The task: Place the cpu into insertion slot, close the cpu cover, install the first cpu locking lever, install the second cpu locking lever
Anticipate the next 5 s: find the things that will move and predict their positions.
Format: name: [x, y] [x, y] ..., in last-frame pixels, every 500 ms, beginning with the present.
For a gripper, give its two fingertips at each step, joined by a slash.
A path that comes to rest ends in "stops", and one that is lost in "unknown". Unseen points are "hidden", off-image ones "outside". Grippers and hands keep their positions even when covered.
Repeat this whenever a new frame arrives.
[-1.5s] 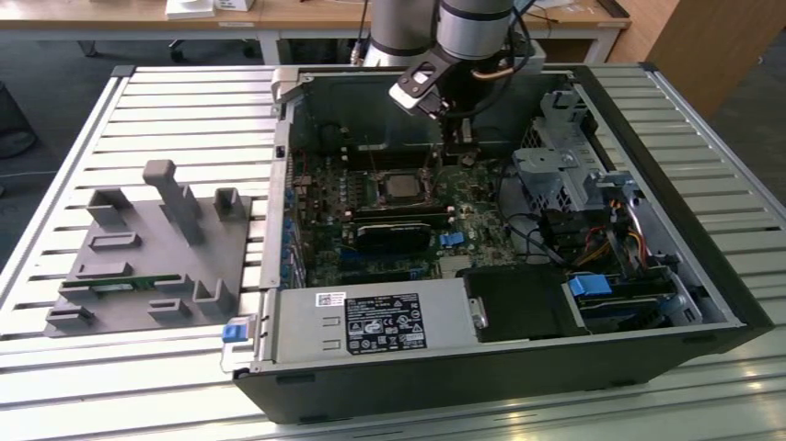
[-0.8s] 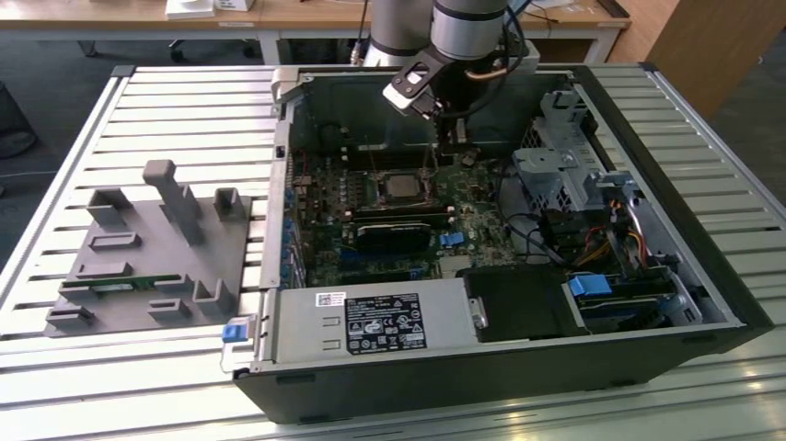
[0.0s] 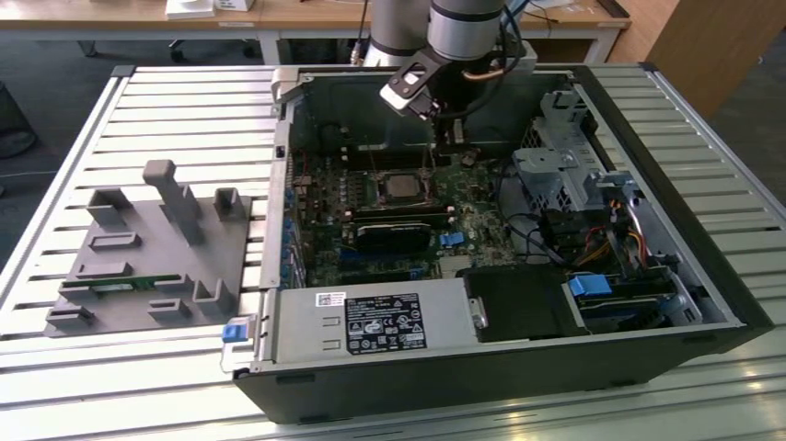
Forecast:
metal CPU socket cover: [429, 172] [418, 178] [407, 184] stops
gripper: [441, 173]/[441, 173] [438, 173]/[438, 173] [437, 174]/[436, 174] [435, 174]/[435, 174] [434, 175]/[434, 175] [431, 178]/[431, 178] [424, 180]/[424, 180] stops

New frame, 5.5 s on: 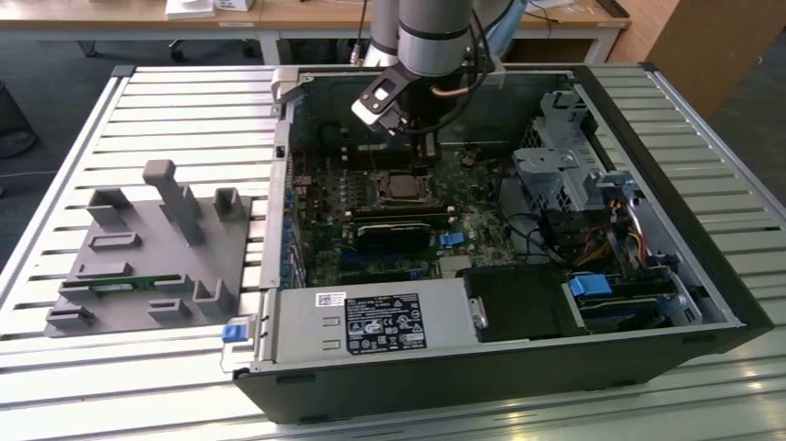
gripper: [418, 183]/[418, 183] [413, 185]/[413, 185] [410, 189]/[410, 189] [406, 190]/[406, 190] [401, 191]/[401, 191] [399, 192]/[399, 192] stops

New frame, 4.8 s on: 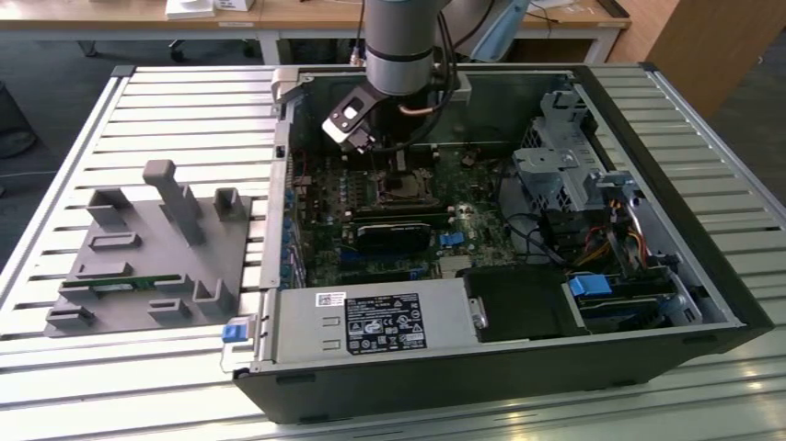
gripper: [393, 195]/[393, 194] [393, 193]/[393, 193] [395, 193]/[395, 192] [399, 193]/[399, 192] [402, 192]/[402, 192] [405, 192]/[405, 192] stops

